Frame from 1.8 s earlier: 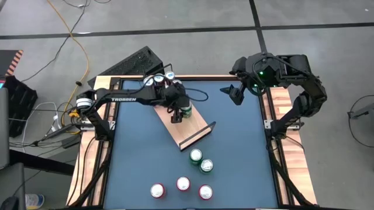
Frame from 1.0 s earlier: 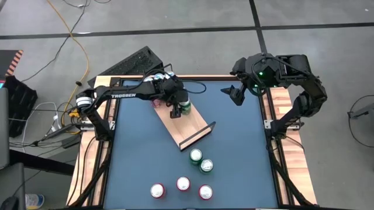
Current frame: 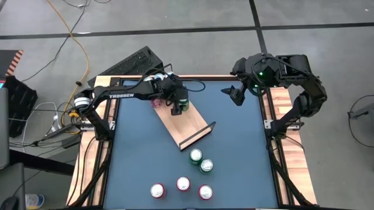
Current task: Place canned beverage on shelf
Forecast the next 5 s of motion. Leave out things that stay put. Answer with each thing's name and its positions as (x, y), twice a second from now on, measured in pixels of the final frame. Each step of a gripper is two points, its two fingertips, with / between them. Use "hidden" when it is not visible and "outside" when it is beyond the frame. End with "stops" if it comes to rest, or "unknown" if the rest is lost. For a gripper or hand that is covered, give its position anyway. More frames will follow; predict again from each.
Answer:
robot's left gripper: (185, 92)/(186, 105) (188, 85)/(190, 99) (168, 90)/(171, 96) (174, 100)/(174, 100) (178, 101)/(178, 101) (176, 99)/(176, 99) (177, 98)/(177, 98) (177, 94)/(177, 94) (186, 93)/(186, 95) (193, 91)/(194, 98) (188, 101)/(188, 108)

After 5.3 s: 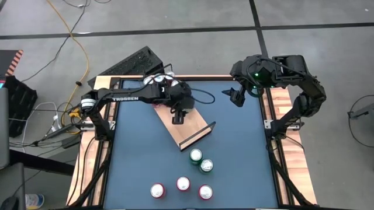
robot's left gripper: (188, 104)/(188, 112) (188, 103)/(188, 110) (187, 102)/(189, 109) (188, 100)/(189, 107) (189, 98)/(191, 105) (188, 98)/(190, 105) (188, 98)/(190, 105) (187, 98)/(189, 105) (173, 84)/(175, 89) (179, 97)/(179, 97) (180, 101)/(180, 101)
robot's right gripper: (222, 91)/(230, 75) (222, 91)/(230, 75) (215, 84)/(224, 69) (218, 65)/(222, 56) (213, 89)/(214, 87) (199, 101)/(199, 100) (195, 103)/(195, 103) (193, 96)/(193, 96) (192, 99)/(192, 99) (193, 102)/(193, 102) (193, 104)/(193, 104)

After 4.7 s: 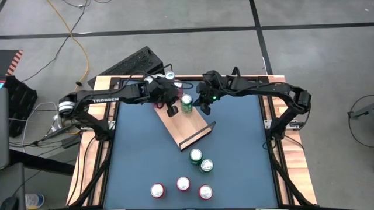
robot's left gripper: (179, 98)/(179, 98) (181, 102)/(181, 102) (180, 104)/(180, 104) (181, 99)/(181, 99) (181, 100)/(181, 100) (179, 103)/(179, 103) (179, 102)/(179, 102) (178, 101)/(178, 101) (177, 100)/(177, 100) (178, 108)/(179, 109) (181, 124)/(179, 137)
robot's right gripper: (193, 104)/(193, 104) (193, 102)/(193, 102) (193, 96)/(193, 96) (195, 96)/(195, 96) (192, 95)/(192, 95) (187, 91)/(187, 91) (194, 97)/(194, 97) (191, 106)/(191, 106) (190, 103)/(190, 103) (200, 96)/(200, 96) (218, 93)/(218, 89)

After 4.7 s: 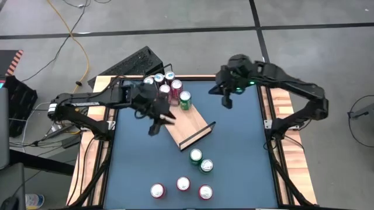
robot's left gripper: (176, 119)/(175, 123) (189, 128)/(186, 143) (202, 144)/(195, 156) (208, 158)/(198, 168) (216, 157)/(211, 170) (215, 154)/(217, 168) (212, 156)/(215, 170) (209, 159)/(212, 173) (209, 164)/(210, 175) (217, 166)/(213, 177) (217, 166)/(209, 176)
robot's right gripper: (209, 93)/(209, 93) (222, 94)/(222, 89) (224, 103)/(224, 97) (230, 104)/(230, 99) (244, 101)/(244, 96) (252, 103)/(252, 97) (253, 104)/(253, 98) (253, 104)/(253, 98) (253, 104)/(253, 98) (253, 104)/(253, 98) (256, 104)/(256, 98)

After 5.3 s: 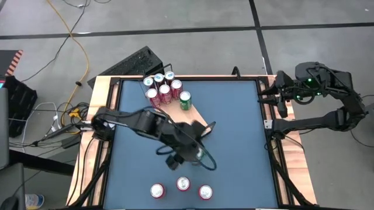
green beverage can: (197, 153) (172, 120) (167, 117) (176, 118) (178, 120) (183, 122) (183, 122) (183, 122) (183, 121) stops
robot's left gripper: (204, 148)/(197, 158) (178, 116)/(170, 125) (173, 114)/(166, 122) (183, 115)/(176, 123) (184, 117)/(178, 124) (185, 113)/(178, 123) (172, 95)/(169, 107) (158, 96)/(157, 104) (156, 99)/(156, 106) (158, 101)/(157, 107) (160, 111)/(160, 117)
robot's right gripper: (256, 101)/(257, 95) (241, 87)/(243, 82) (221, 90)/(222, 84) (214, 91)/(213, 85) (214, 91)/(214, 85) (214, 92)/(213, 86) (194, 114)/(192, 110) (187, 132)/(187, 132) (185, 126)/(185, 126) (181, 120)/(181, 120) (181, 118)/(181, 118)

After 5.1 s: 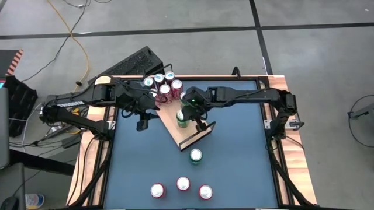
green beverage can: (182, 119) (181, 118) (179, 116) (178, 110) (177, 110) (177, 110) (177, 110) (176, 109) (175, 106) stops
robot's left gripper: (160, 110)/(160, 117) (161, 110)/(161, 116) (161, 110)/(161, 116) (162, 114)/(162, 120) (169, 116)/(169, 118) (174, 116)/(174, 116) (181, 115)/(181, 115) (179, 113)/(179, 113) stops
robot's right gripper: (183, 121)/(183, 121) (185, 123)/(185, 123) (181, 119)/(181, 119) (179, 113)/(179, 113) (181, 96)/(181, 96) (183, 85)/(183, 85) (184, 84)/(184, 84) (185, 84)/(185, 84) (185, 84)/(185, 84) (190, 81)/(190, 81) (195, 83)/(195, 83)

